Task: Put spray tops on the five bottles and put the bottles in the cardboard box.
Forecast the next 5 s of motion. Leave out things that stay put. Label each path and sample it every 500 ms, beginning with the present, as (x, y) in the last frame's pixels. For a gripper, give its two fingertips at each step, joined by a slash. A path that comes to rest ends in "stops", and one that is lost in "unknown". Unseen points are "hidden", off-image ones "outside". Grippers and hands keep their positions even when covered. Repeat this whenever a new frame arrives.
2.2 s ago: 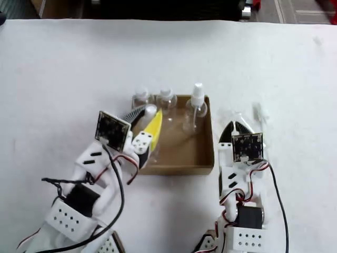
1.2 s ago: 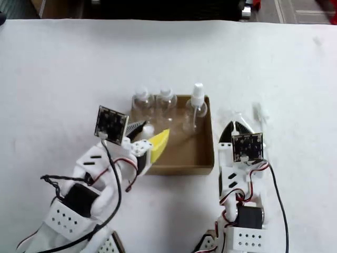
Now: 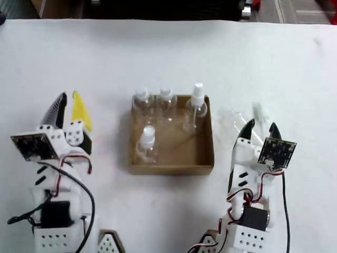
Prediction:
left gripper: (65, 92)/(75, 91) (63, 84)/(67, 85) (62, 93)/(65, 94) (73, 102)/(77, 103) (94, 106)/(98, 107) (101, 107)/(105, 108) (99, 107)/(104, 108) (98, 106)/(102, 108) (100, 107)/(104, 108) (101, 108)/(106, 109) (103, 109)/(107, 110)
right gripper: (253, 119)/(273, 122) (253, 119)/(269, 122) (254, 119)/(266, 121) (254, 119)/(264, 121) (254, 119)/(262, 120) (251, 117)/(262, 117) (248, 114)/(263, 113) (244, 111)/(265, 108) (236, 113)/(255, 108) (228, 115)/(245, 108) (223, 116)/(236, 109)

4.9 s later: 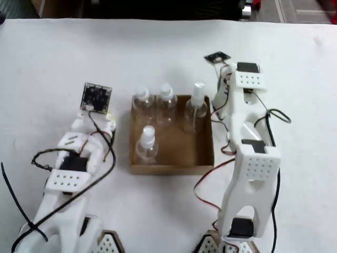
clear plastic bottle: (242, 128) (244, 128) hidden hidden (219, 120) (198, 132) (196, 134) (194, 135) (194, 136) (194, 138) (196, 140)
right gripper: (222, 116)/(237, 108) (234, 110)/(243, 104) (260, 90)/(270, 87) (241, 92)/(252, 89) (210, 98)/(223, 96) (187, 113)/(198, 111) (181, 115)/(193, 112) (180, 116)/(192, 113) (180, 119)/(192, 115) (180, 121)/(192, 118) (183, 123)/(194, 120)

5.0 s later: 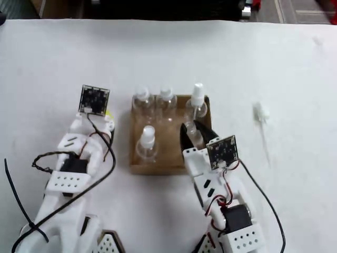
clear plastic bottle: (196, 140) (198, 143) (199, 146) stops
left gripper: (101, 105)/(105, 106) (101, 105)/(105, 106) (101, 105)/(105, 106) (101, 105)/(105, 106) (99, 105)/(103, 106) (96, 104)/(100, 105) stops
right gripper: (183, 123)/(194, 120) (186, 123)/(198, 119) (187, 124)/(206, 118) (188, 126)/(216, 117) (203, 123)/(232, 115) (229, 117)/(253, 113) (255, 111)/(274, 111) (262, 106)/(278, 107) (265, 101)/(277, 102) (268, 97)/(277, 98) (287, 87)/(295, 89)

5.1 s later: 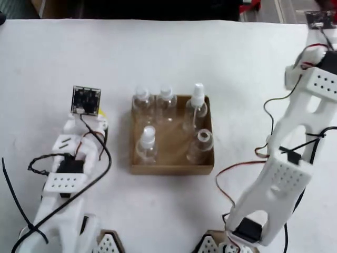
white spray top with tube: hidden hidden hidden (240, 117) (225, 113) (216, 112) (209, 114) (207, 126) (208, 131) stops
right gripper: (291, 85)/(300, 87) (275, 84)/(287, 84) (254, 93)/(270, 90) (235, 98)/(252, 93) (217, 96)/(233, 91) (207, 96)/(221, 91) (200, 99)/(213, 94) (199, 100)/(221, 90) (202, 99)/(221, 90) (223, 93)/(233, 90) (239, 94)/(244, 95)

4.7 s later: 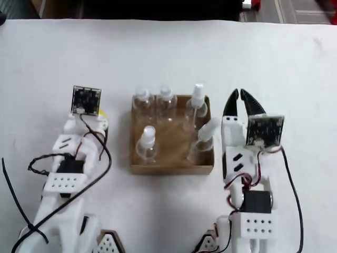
left gripper: (93, 105)/(97, 106) (93, 105)/(97, 106) (93, 105)/(97, 106) (93, 105)/(97, 106) (93, 105)/(97, 106) (93, 105)/(97, 106) (93, 105)/(97, 106) (90, 104)/(94, 105) (79, 107)/(83, 108) (67, 121)/(71, 123) (54, 136)/(59, 137)
right gripper: (237, 89)/(242, 89) (241, 98)/(246, 99) (235, 101)/(239, 101) (229, 104)/(233, 104) (247, 108)/(252, 108) (228, 109)/(233, 109) (223, 113)/(228, 112) (229, 112)/(234, 111) (245, 117)/(250, 116) (250, 142)/(256, 142) (256, 167)/(262, 167)

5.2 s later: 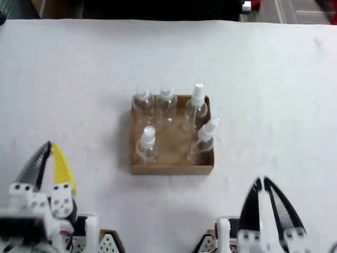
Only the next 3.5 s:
left gripper: (50, 141)/(54, 143) (83, 135)/(88, 136) (91, 151)/(95, 152) (92, 161)/(96, 162) stops
right gripper: (259, 177)/(265, 177) (232, 136)/(237, 136) (224, 155)/(229, 155) (218, 173)/(222, 172) (212, 173)/(216, 172) stops

